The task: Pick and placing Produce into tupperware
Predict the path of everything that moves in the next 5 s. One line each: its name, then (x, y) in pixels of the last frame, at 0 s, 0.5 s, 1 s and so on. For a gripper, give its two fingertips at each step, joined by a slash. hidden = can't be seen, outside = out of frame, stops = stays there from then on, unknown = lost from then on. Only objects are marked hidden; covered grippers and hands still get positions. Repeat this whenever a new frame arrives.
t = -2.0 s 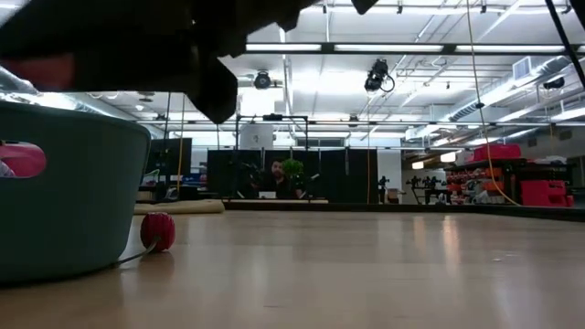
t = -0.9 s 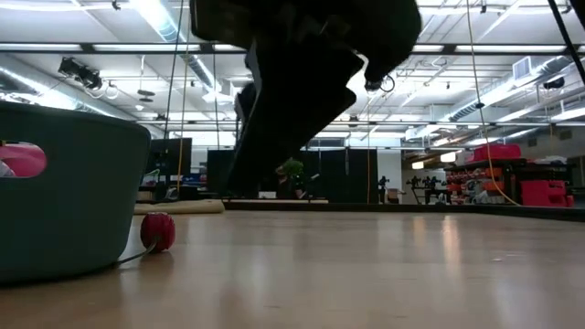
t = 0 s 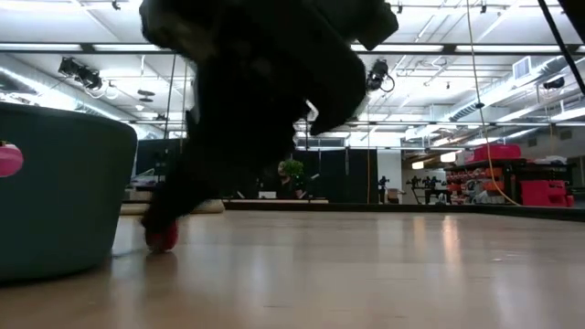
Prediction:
red cherry with stem: (161, 234) (176, 234) (185, 234) (187, 234) (199, 233) (196, 205) (90, 71) (31, 18) (18, 28) (3, 26) (5, 42)
robot's right gripper: (141, 222)/(146, 214) (135, 272)/(150, 257) (163, 282)/(179, 268) (173, 286)/(190, 274) (186, 264)/(195, 262) (177, 235)/(187, 237) (31, 41)/(57, 66) outside/(5, 45) outside outside outside

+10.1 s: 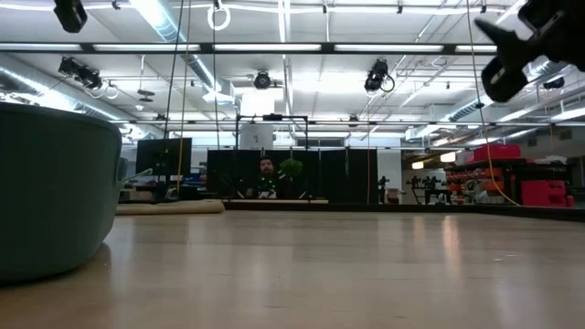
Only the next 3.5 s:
robot's left gripper: outside outside outside (120, 37)/(93, 11) (55, 49)/outside (58, 59)/(4, 31) stops
robot's right gripper: outside/(477, 15) (482, 15)/(463, 46) stops

